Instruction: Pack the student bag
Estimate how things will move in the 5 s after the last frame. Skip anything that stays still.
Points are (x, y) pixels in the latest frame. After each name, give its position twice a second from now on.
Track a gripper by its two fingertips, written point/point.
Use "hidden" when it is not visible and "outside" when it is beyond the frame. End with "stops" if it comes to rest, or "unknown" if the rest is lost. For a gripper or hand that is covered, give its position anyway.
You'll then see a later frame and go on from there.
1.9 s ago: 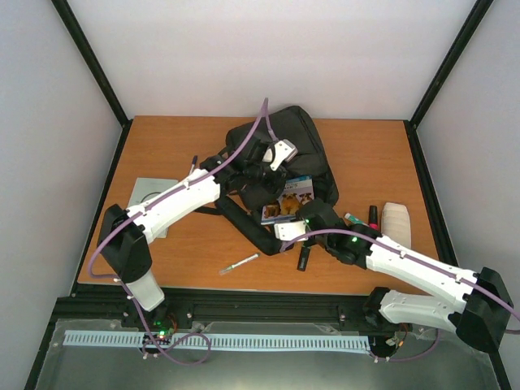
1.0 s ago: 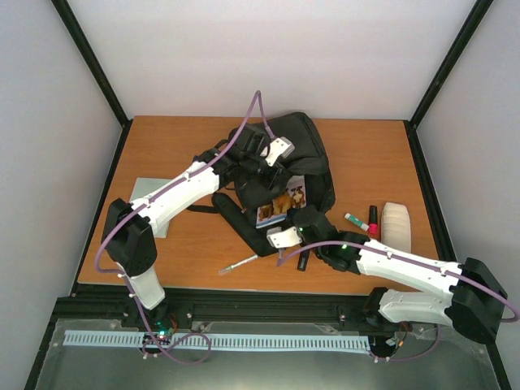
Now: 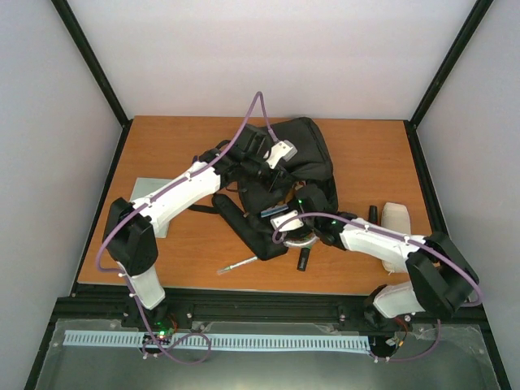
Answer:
picture book with dogs on cover: (279, 195) (283, 190) (288, 185) (292, 181) hidden hidden hidden hidden hidden hidden hidden
pale green book with letter G: (150, 207) (150, 207) (150, 207) (150, 207) (150, 207) (150, 207) (150, 207) (150, 207) (150, 207) (154, 212) (163, 227)
left gripper: (269, 191)/(272, 190) (275, 190)/(281, 190) (282, 189)/(289, 190) (280, 188)/(289, 188) (240, 186)/(244, 178) (201, 184)/(200, 168) (176, 180)/(179, 171) (157, 179)/(165, 173) (150, 182)/(162, 175) (144, 195)/(167, 177) (160, 210)/(187, 189)
right gripper: (284, 206)/(288, 203) (291, 210)/(296, 205) (298, 213)/(304, 207) (303, 217)/(310, 211) (301, 219)/(310, 220) (299, 222)/(309, 230) (297, 224)/(310, 235) (294, 226)/(312, 239) (291, 227)/(313, 241) (288, 229)/(314, 243) (288, 231)/(314, 245)

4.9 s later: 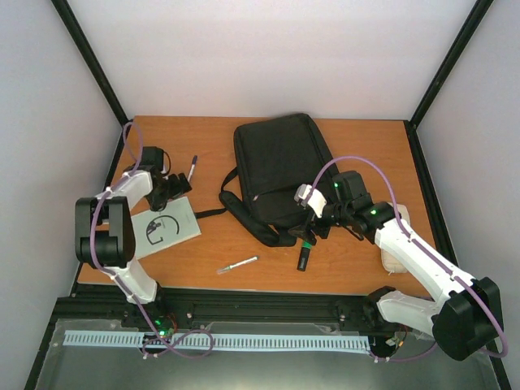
pale green book with letter G: (163, 227) (163, 227) (163, 227) (163, 227) (163, 227) (163, 227) (166, 227) (171, 227) (175, 224) (182, 220) (191, 215)
left gripper: (162, 209)/(191, 188) (142, 217)/(163, 196) (144, 237)/(165, 212) (162, 237)/(178, 216) (162, 231)/(179, 214) (148, 239)/(169, 217) (151, 241)/(172, 218) (166, 239)/(184, 219) (163, 241)/(181, 221) (173, 243)/(189, 227) (203, 231)/(214, 219)

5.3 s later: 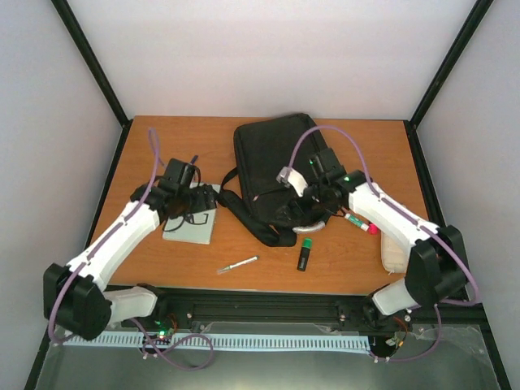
black backpack: (283, 177) (283, 177) (283, 177) (288, 176) (293, 173) stops
pale green book with letter G: (192, 213) (192, 213) (192, 213) (205, 214) (218, 218) (225, 219) (220, 215) (218, 216) (218, 216) (216, 213) (212, 207)
left gripper: (215, 207)/(217, 191) (168, 203)/(190, 193) (169, 204)/(191, 190) (180, 208)/(200, 192) (189, 225)/(207, 206) (194, 231)/(212, 210) (194, 222)/(209, 202) (193, 222)/(208, 205) (196, 222)/(210, 205) (202, 214)/(209, 204) (201, 206)/(205, 200)
right gripper: (283, 210)/(296, 221) (225, 214)/(238, 219) (219, 214)/(228, 217) (219, 211)/(224, 215) (227, 208)/(232, 212) (231, 206)/(235, 209) (229, 206)/(233, 209) (228, 206)/(232, 209) (227, 206)/(232, 210) (227, 208)/(232, 211) (230, 200)/(239, 205)

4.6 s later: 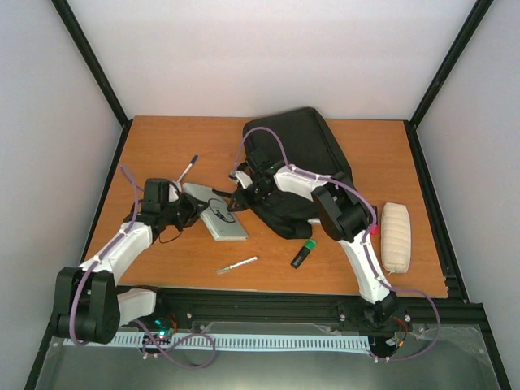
pale green book with letter G: (214, 212) (210, 206) (230, 180) (250, 157) (269, 147) (286, 141) (300, 141) (328, 153) (356, 165) (376, 174) (375, 175)
left gripper: (203, 211)/(209, 204) (200, 204)/(203, 199) (217, 179)/(220, 175) (234, 157)/(236, 153) (252, 146)/(254, 142) (267, 139)/(270, 135) (278, 141)/(281, 136) (287, 167)/(292, 162) (295, 195)/(304, 188) (302, 214)/(312, 207) (304, 208)/(309, 205)
right gripper: (227, 208)/(232, 211) (232, 197)/(241, 202) (273, 179)/(286, 189) (308, 165)/(321, 176) (305, 165)/(315, 172) (306, 163)/(311, 167) (310, 158)/(313, 161) (333, 169)/(335, 172) (356, 180)/(358, 184) (373, 188)/(375, 193) (371, 188)/(374, 193)

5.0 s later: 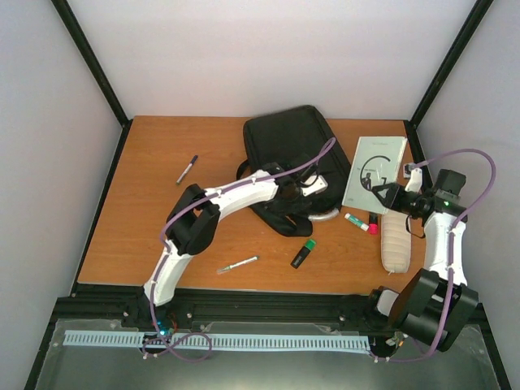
black backpack: (296, 169) (295, 168) (295, 167) (295, 168) (293, 172) (289, 173) (281, 172) (280, 174) stops
picture book with dogs on cover: hidden hidden (301, 160) (301, 161) hidden hidden hidden hidden hidden (279, 175) hidden
pale green book with letter G: (375, 175) (363, 189) (341, 210) (326, 215) (317, 206) (312, 200) (308, 197) (308, 199) (306, 207) (305, 207) (303, 203)
left gripper: (305, 207)/(309, 205) (297, 192)/(301, 190) (291, 181)/(295, 180) (290, 184)/(294, 182) (284, 186)/(288, 184) (279, 188)/(283, 186) (275, 191)/(279, 189) (272, 190)/(276, 189) (269, 191)/(273, 189) stops
right gripper: (371, 188)/(374, 193) (363, 199)/(366, 202) (345, 217)/(347, 220) (331, 220)/(333, 224) (323, 208)/(325, 211) (317, 199)/(319, 202) (315, 195)/(317, 198) (319, 198)/(326, 203) (325, 211)/(340, 222) (326, 220)/(331, 235) (322, 215)/(325, 230)

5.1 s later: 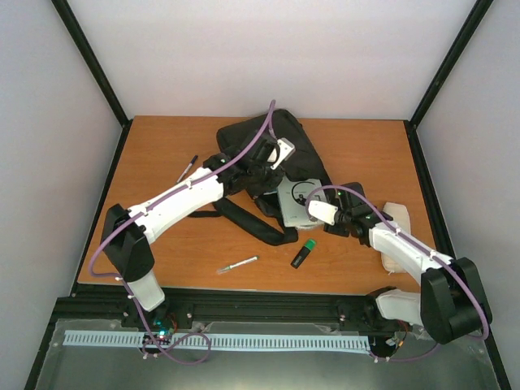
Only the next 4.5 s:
black backpack: (275, 172) (266, 172) (258, 172) (259, 180) (259, 181) (258, 181) (258, 181) (258, 181) (258, 182) (256, 188)
pale green book with letter G: (302, 202) (298, 198) (295, 195) (293, 206) (293, 208) (290, 208) (289, 207) (288, 205) (284, 206) (274, 209)
left gripper: (266, 188)/(270, 187) (263, 190)/(267, 189) (262, 193)/(267, 192) (262, 200)/(266, 198) (261, 201)/(265, 199) (261, 201)/(265, 199) (261, 201)/(265, 199) (263, 200)/(267, 198) (265, 202)/(269, 200) (267, 207)/(271, 205)
right gripper: (320, 212)/(324, 227) (319, 201)/(326, 215) (319, 189)/(328, 203) (324, 198)/(321, 207) (316, 213)/(328, 221) (308, 218)/(321, 226) (306, 218)/(318, 227) (307, 210)/(315, 217) (304, 211)/(311, 216) (296, 210)/(301, 214)

